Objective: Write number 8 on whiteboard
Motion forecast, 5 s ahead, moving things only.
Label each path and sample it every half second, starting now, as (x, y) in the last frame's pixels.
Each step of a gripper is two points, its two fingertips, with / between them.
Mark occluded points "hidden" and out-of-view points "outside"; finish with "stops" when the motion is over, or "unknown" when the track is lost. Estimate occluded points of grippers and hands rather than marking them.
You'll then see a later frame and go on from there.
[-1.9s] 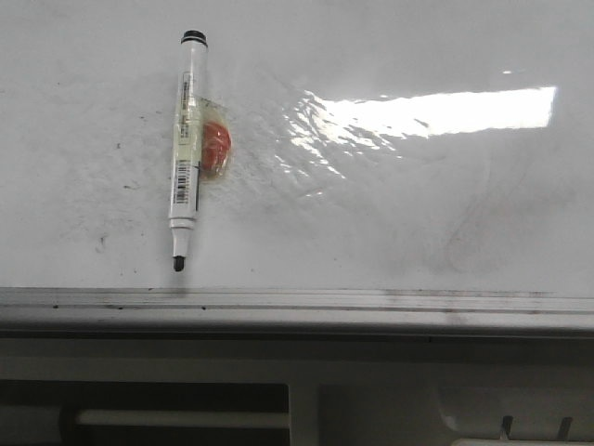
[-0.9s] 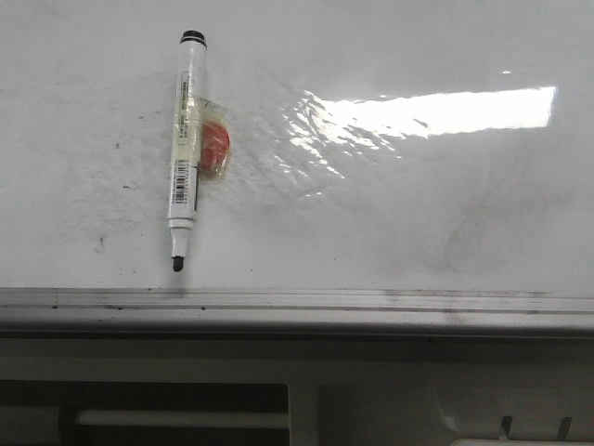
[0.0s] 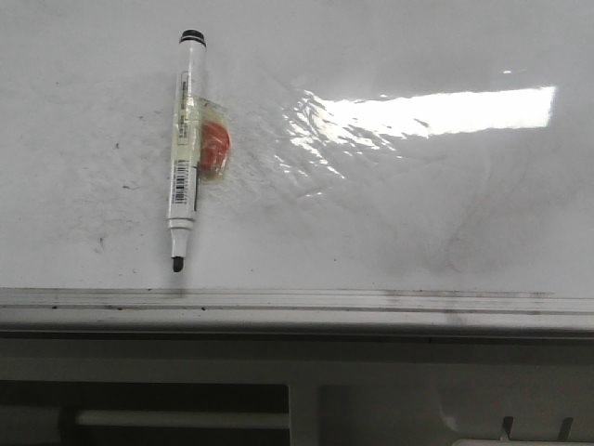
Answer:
white marker with taped red magnet: (189, 151) (190, 150) (192, 149) (202, 138) (241, 107) (247, 136) (243, 132) (470, 84) hidden hidden hidden
left gripper: outside outside (175, 180)/(127, 188) (206, 223)/(175, 198) (218, 251)/(189, 186) (209, 297)/(184, 204) (207, 293)/(182, 204) (67, 98)/(113, 51) outside outside outside
right gripper: outside outside outside outside outside (434, 42)/(408, 19) (265, 112)/(281, 97) (483, 60)/(501, 58) outside outside outside

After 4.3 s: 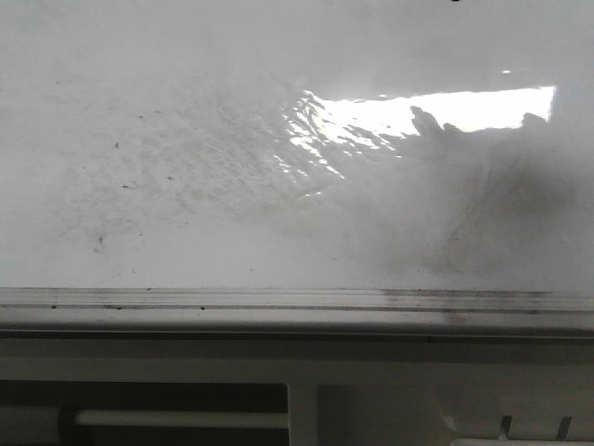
white marker with taped red magnet: hidden hidden (463, 68) (561, 97) (466, 89) (484, 10) hidden hidden (297, 63) (271, 72) (256, 76)
left gripper: outside outside outside outside outside outside outside outside (329, 266)/(274, 157) (342, 247)/(307, 187) (315, 214)/(289, 177)
right gripper: outside outside (458, 70)/(473, 61) (556, 100)/(570, 91) (458, 92)/(474, 83) (480, 13)/(495, 6) outside outside (315, 47)/(326, 36) (284, 50)/(299, 40) outside

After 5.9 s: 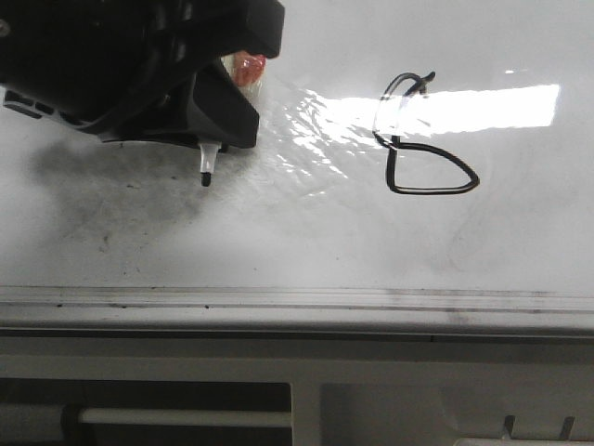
white marker with taped red magnet: (226, 66) (226, 63) (228, 80) (228, 82) (227, 84) (230, 83) (237, 82) (237, 82) (229, 84) (228, 84) (224, 85)
left gripper: (256, 131)/(223, 135) (258, 129)/(226, 135) (299, 119)/(202, 135) outside outside outside outside outside outside outside outside

